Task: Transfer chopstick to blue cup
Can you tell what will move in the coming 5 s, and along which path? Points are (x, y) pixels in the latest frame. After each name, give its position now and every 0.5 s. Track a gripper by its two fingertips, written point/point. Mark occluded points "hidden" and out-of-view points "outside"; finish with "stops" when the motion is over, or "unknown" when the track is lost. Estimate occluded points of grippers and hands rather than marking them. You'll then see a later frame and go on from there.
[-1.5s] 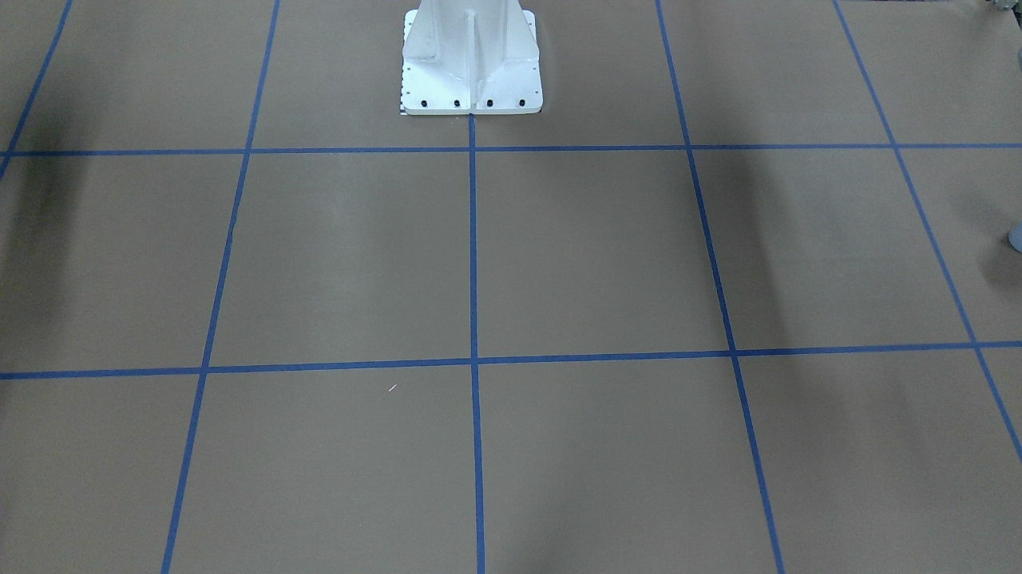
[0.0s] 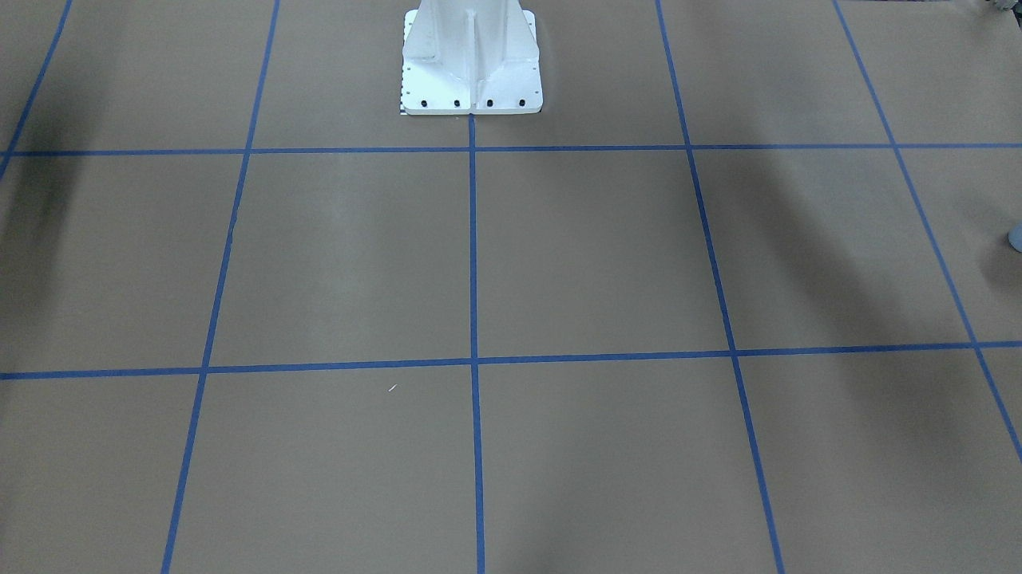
blue cup: (1019, 238) (1019, 238) (1019, 238) (1019, 237) (1019, 237) (1018, 236) (1004, 233) (958, 235) (747, 260) (570, 283) (494, 298)
robot's left gripper: outside outside outside outside outside outside outside outside (815, 250)/(813, 250) (584, 282)/(581, 282) (517, 293)/(514, 294)

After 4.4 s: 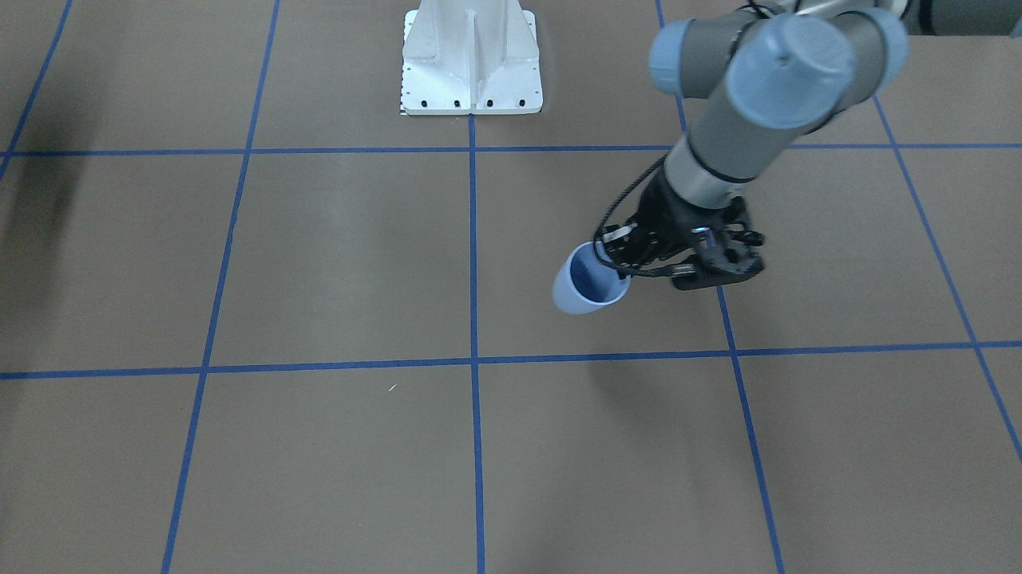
blue cup: (589, 279) (513, 294) (485, 299) stops
robot's left gripper: (626, 272)/(624, 272) (525, 295)/(522, 295) (511, 288)/(500, 289) (533, 270)/(480, 273) (638, 270)/(575, 268) (681, 282)/(618, 280) (686, 283)/(624, 282) stops

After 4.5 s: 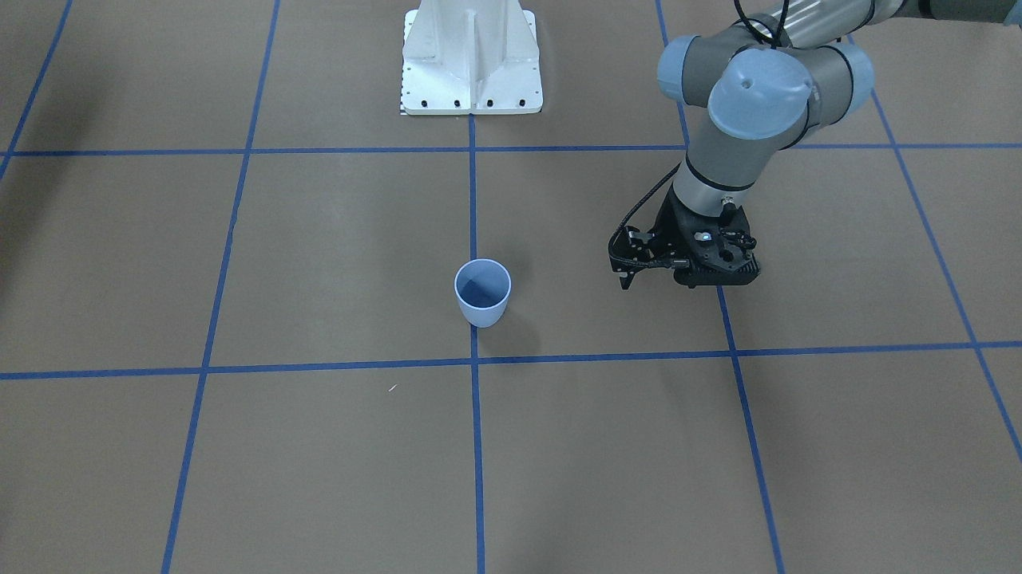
pink chopstick: hidden hidden hidden (13, 220) (187, 230) (328, 253) (466, 277) (483, 284) (498, 290) (510, 294) (511, 292)
robot's left gripper: (685, 285)/(625, 284) (689, 285)/(628, 284) (726, 292)/(665, 290) (790, 300)/(727, 295) (879, 299)/(813, 290) (888, 297)/(822, 288) (888, 298)/(822, 289) (887, 299)/(822, 289) (887, 299)/(821, 290) (888, 299)/(822, 290) (899, 300)/(832, 292)
robot's right gripper: outside outside outside outside (172, 242)/(164, 242) (384, 276)/(377, 275) (441, 291)/(434, 290) (435, 293)/(428, 293) (436, 295)/(417, 294) (431, 272)/(362, 272) (217, 298)/(144, 302)

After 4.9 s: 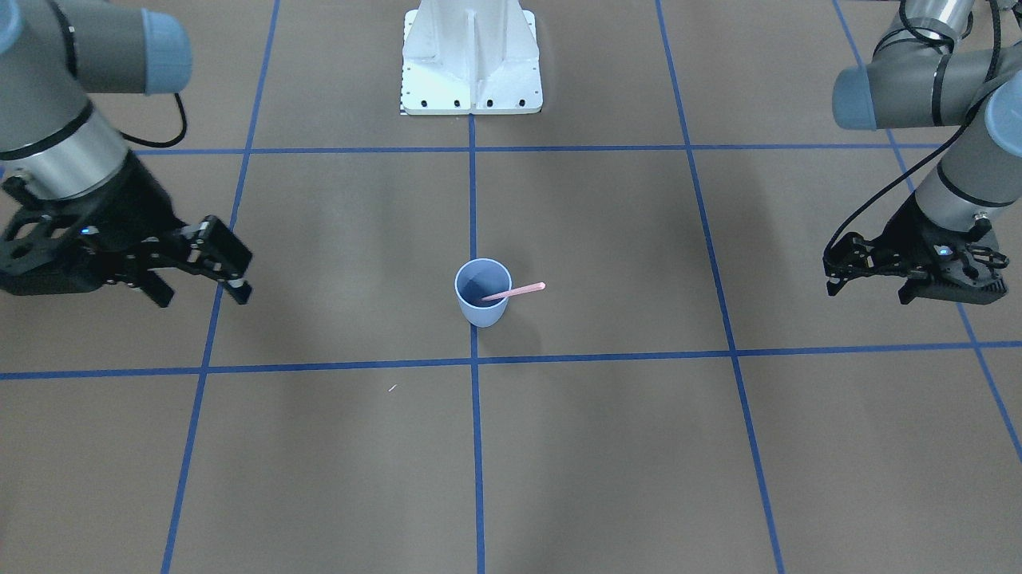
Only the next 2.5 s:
robot's left gripper: (897, 300)/(830, 291) (904, 300)/(837, 292) (914, 300)/(847, 291) (968, 296)/(899, 282) (978, 294)/(910, 280) (983, 291)/(917, 278)
robot's right gripper: (254, 294)/(182, 297) (39, 301)/outside outside outside stops

